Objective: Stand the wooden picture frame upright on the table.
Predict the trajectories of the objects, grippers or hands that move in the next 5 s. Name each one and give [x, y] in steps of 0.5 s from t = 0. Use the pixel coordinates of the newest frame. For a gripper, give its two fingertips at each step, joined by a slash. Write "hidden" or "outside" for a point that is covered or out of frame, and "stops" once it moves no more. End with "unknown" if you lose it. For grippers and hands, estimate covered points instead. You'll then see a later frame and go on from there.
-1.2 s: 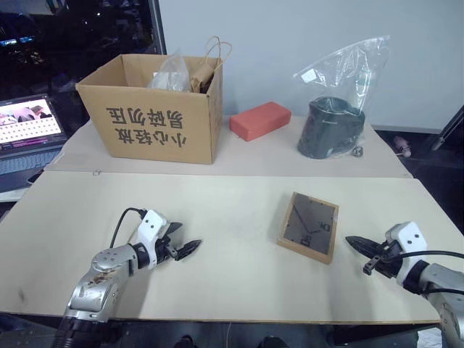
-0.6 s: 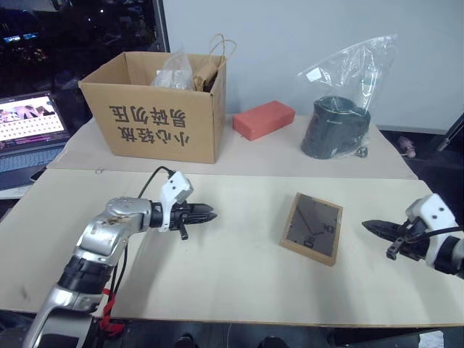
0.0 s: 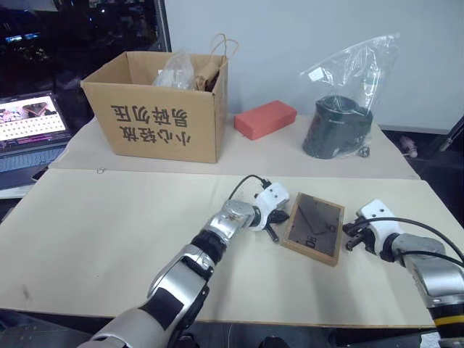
wooden picture frame: [311, 228] [283, 228] [227, 237] [209, 248] [220, 245] [221, 243] [222, 239] [230, 221] [235, 208] [234, 206] [225, 204]
left gripper: [289, 217]/[287, 215] [261, 219]/[259, 217] [198, 228]/[196, 226] [161, 244]/[158, 243] [175, 256]/[171, 257] [199, 257]/[195, 261] [212, 254]/[207, 261] [218, 236]/[214, 242] [219, 224]/[215, 230] [218, 223]/[213, 228] [207, 221]/[203, 226]
right gripper: [342, 229]/[344, 226] [307, 227]/[308, 224] [250, 234]/[251, 231] [233, 245]/[235, 242] [247, 251]/[249, 249] [246, 249]/[247, 246] [246, 247]/[248, 245] [263, 219]/[265, 211] [253, 205]/[257, 187] [239, 206]/[247, 184] [258, 201]/[265, 172]

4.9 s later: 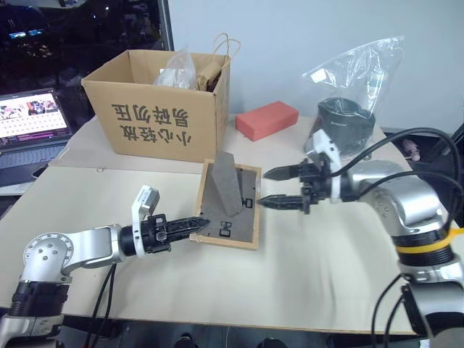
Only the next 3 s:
wooden picture frame: [228, 204] [217, 204] [219, 205] [222, 197] [240, 156] [247, 165] [248, 181]
left gripper: [210, 221]/[206, 227] [199, 219]/[195, 225] [200, 221]/[196, 226] [196, 222]/[190, 225] [170, 221]/[160, 212] [165, 203]/[148, 187] [169, 223]/[152, 203]
right gripper: [256, 202]/[262, 175] [258, 193]/[264, 170] [241, 176]/[235, 201] [238, 182]/[238, 194] [243, 178]/[246, 173] [248, 188]/[252, 185] [248, 201]/[252, 198]

